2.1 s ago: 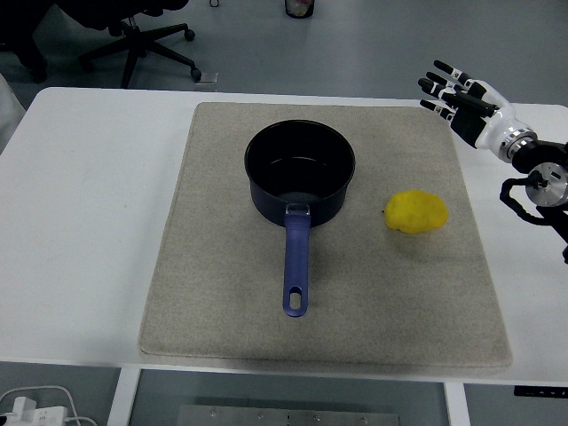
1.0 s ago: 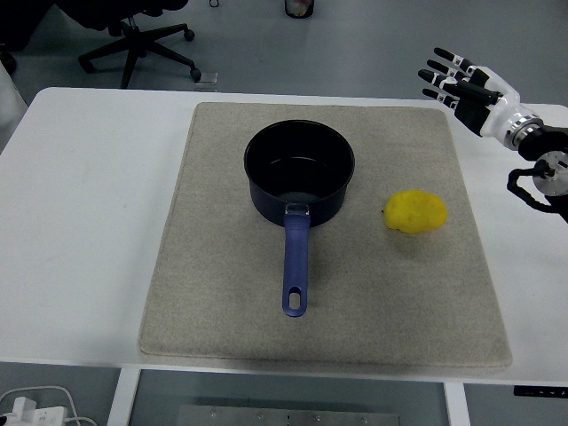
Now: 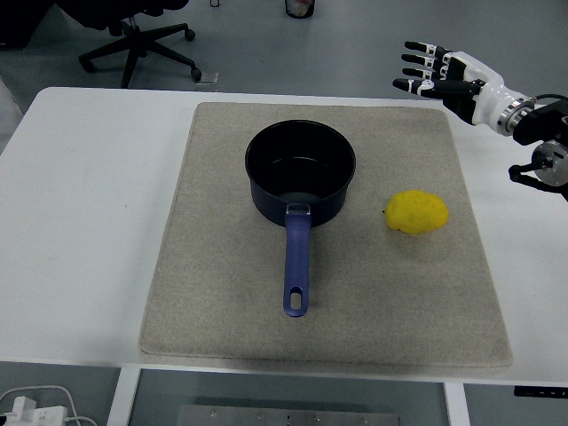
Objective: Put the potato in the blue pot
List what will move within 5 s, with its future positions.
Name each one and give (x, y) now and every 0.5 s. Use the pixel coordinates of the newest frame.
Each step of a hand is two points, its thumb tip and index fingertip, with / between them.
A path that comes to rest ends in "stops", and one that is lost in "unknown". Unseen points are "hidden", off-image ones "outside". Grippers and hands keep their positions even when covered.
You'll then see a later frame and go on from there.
yellow potato: (415, 211) (415, 211) (415, 211) (415, 211) (415, 211) (415, 211) (415, 211) (414, 207) (414, 199) (409, 152) (362, 115)
robot hand: (394, 83)/(406, 44) (378, 106)/(381, 57) (397, 146)/(390, 93) (416, 185)/(395, 130) (423, 222)/(393, 169) (423, 234)/(393, 183) (419, 233)/(392, 183) (419, 228)/(395, 183) (418, 220)/(399, 177) (414, 176)/(397, 128) (367, 140)/(347, 89)

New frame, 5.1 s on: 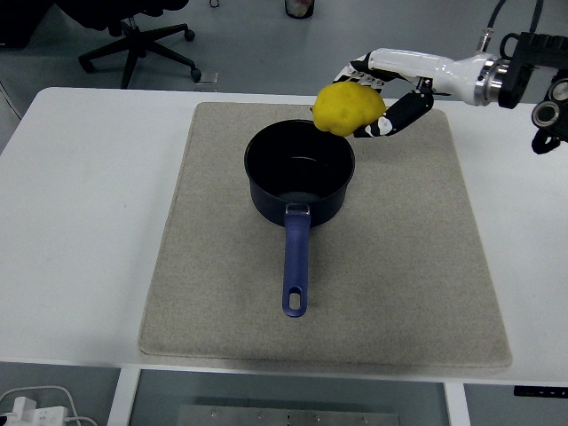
yellow potato: (349, 108) (305, 127) (291, 153) (292, 159) (301, 173) (307, 183) stops
robot hand: (354, 133)/(334, 82) (319, 149)/(291, 99) (307, 172)/(277, 126) (308, 177)/(279, 132) (305, 177)/(276, 127) (297, 162)/(269, 107) (295, 124)/(276, 66) (318, 97)/(318, 42) (363, 87)/(375, 50) (404, 78)/(420, 58) (419, 76)/(435, 62)

